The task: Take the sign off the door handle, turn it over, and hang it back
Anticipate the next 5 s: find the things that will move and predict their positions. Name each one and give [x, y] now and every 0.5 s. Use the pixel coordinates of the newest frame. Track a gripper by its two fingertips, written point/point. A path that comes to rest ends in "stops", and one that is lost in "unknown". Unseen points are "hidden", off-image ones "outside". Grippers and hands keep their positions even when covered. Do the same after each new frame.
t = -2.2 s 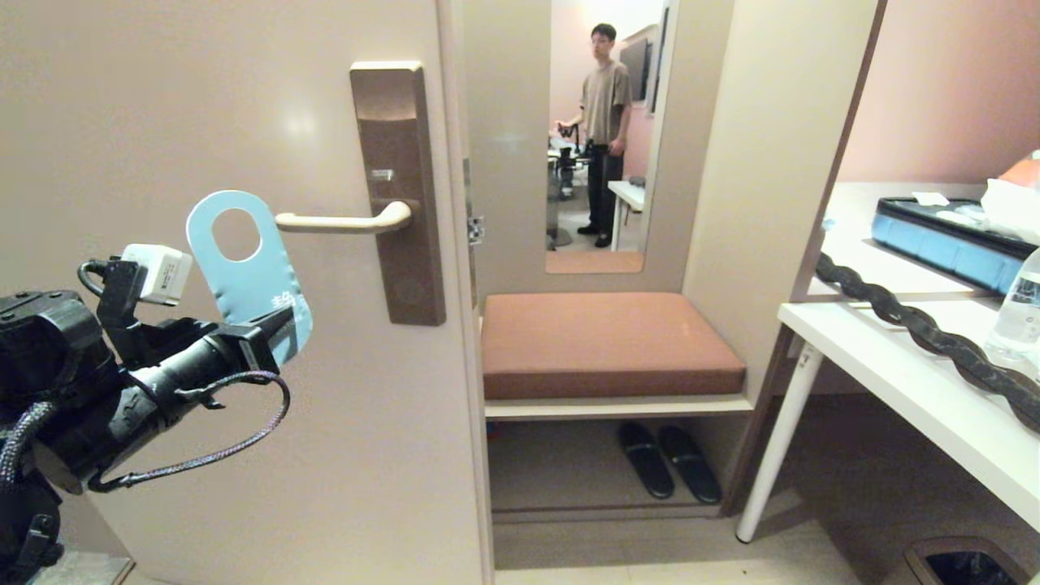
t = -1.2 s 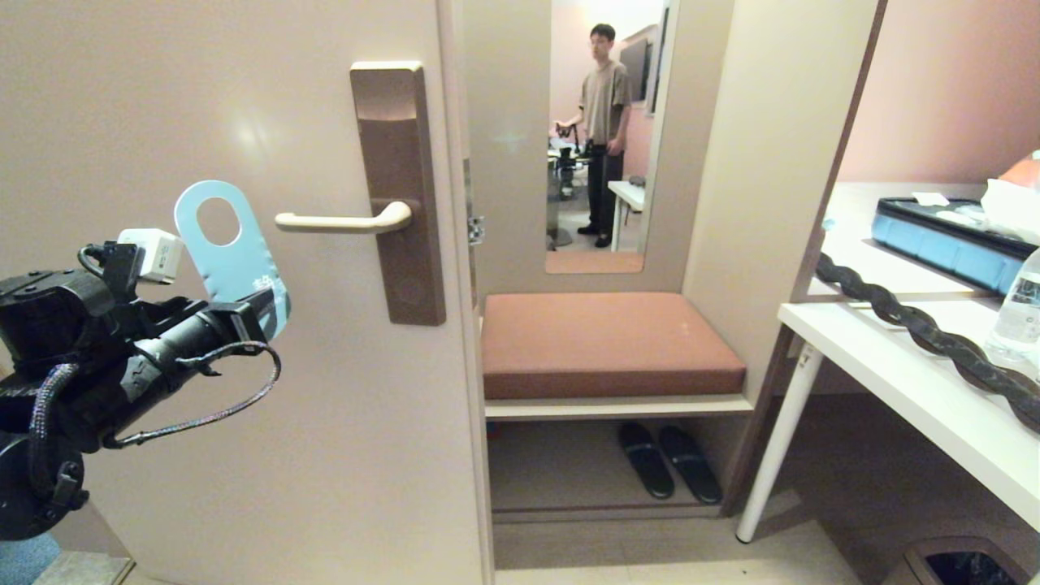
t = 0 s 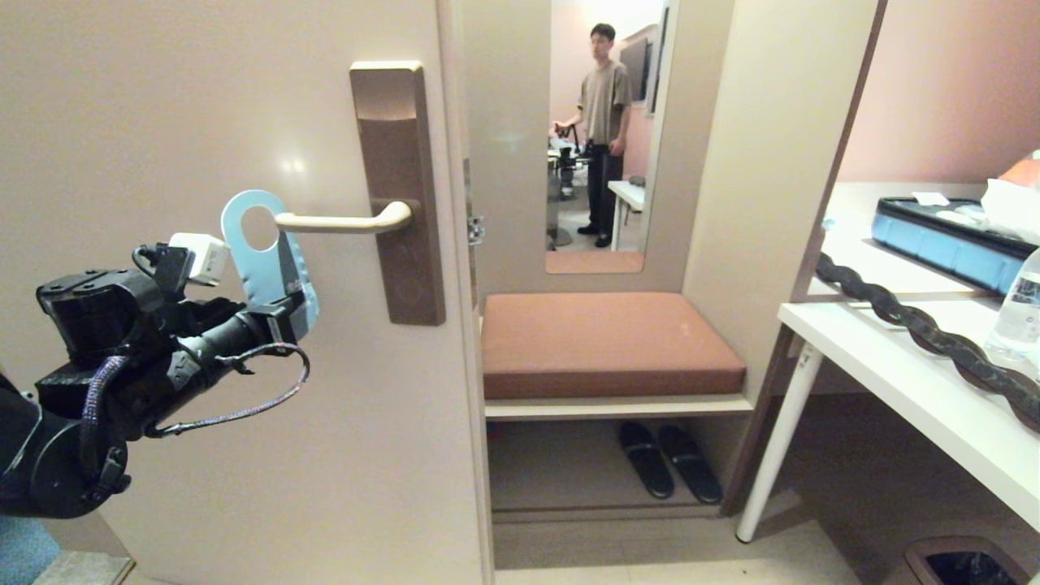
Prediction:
blue and white door hanger sign: [270, 267] [270, 263] [270, 253] [280, 258] [293, 260] [306, 260] [315, 260] [327, 261] [341, 263] [350, 267] [357, 273]
robot's left gripper: [295, 296]/[297, 296] [296, 297]/[298, 297] [297, 282]/[300, 282] [309, 287]/[311, 287] [314, 291]/[316, 291] [331, 287]/[334, 287] [335, 287]/[338, 287] [349, 287]/[351, 287] [358, 289]/[360, 290] [377, 296]/[379, 296] [388, 308]/[390, 309]

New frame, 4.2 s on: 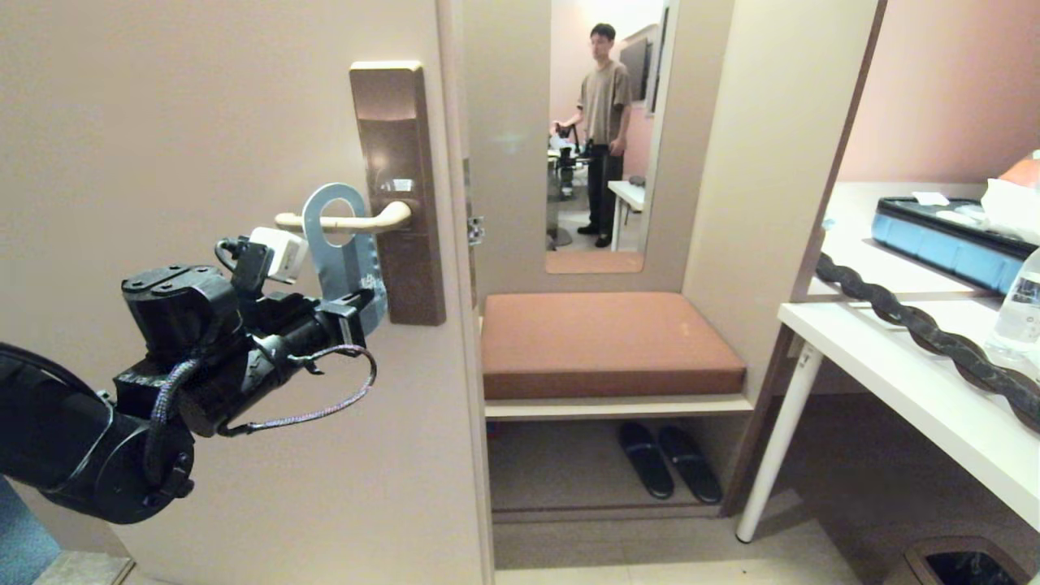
blue and white door hanger sign: [346, 263] [353, 269] [360, 275] [367, 279] [374, 278] stops
robot's left gripper: [365, 290]/[367, 290] [384, 303]/[386, 303] [389, 309]/[391, 309] [386, 308]/[395, 310] [368, 299]/[414, 311] [354, 303]/[415, 320] [325, 327]/[394, 346] [321, 329]/[392, 348] [324, 329]/[389, 347] [355, 336]/[356, 337] [354, 326]/[355, 327]

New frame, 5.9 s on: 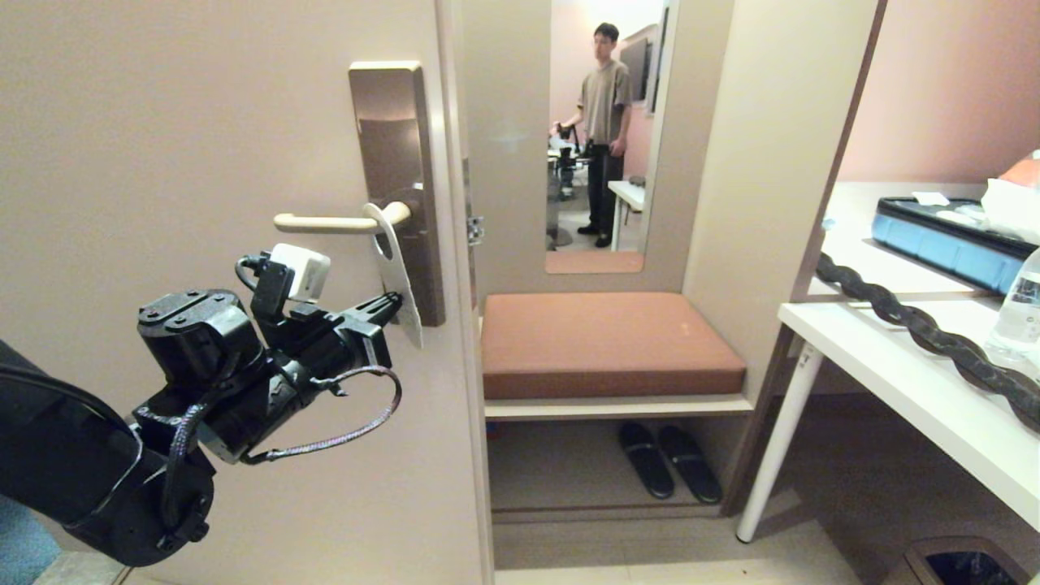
robot's left gripper: [394, 298]/[395, 299] [409, 294]/[410, 295] [412, 292]/[413, 293] [415, 281]/[417, 281] [416, 284]/[417, 285] [410, 308]/[412, 308] [395, 319]/[397, 320] [367, 347]/[368, 347] [302, 387]/[304, 388] [199, 402]/[201, 402] [63, 448]/[66, 448]

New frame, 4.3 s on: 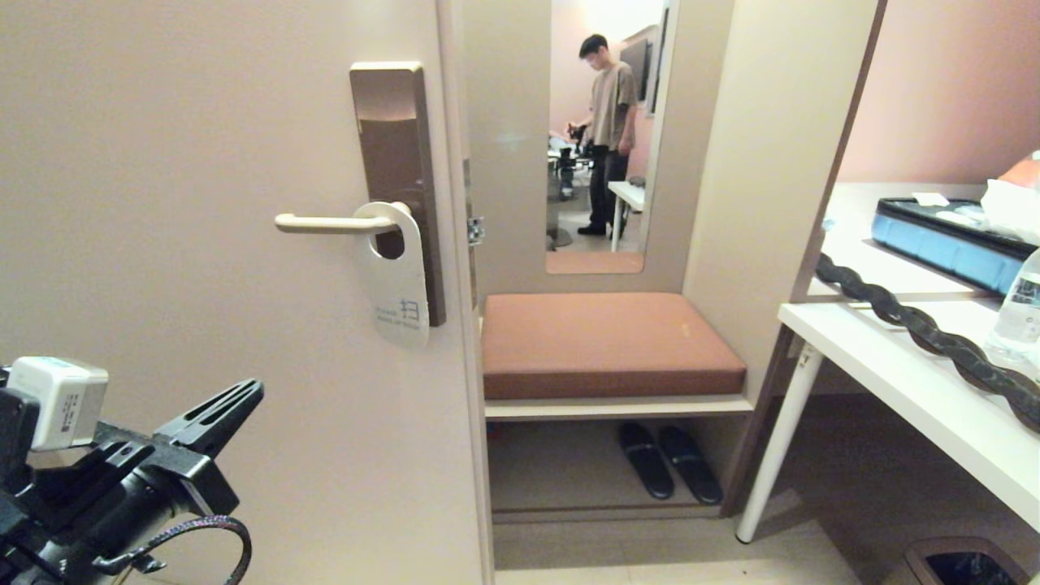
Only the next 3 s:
robot's left gripper: [256, 392]/[258, 392] [119, 418]/[121, 418] outside outside outside stops

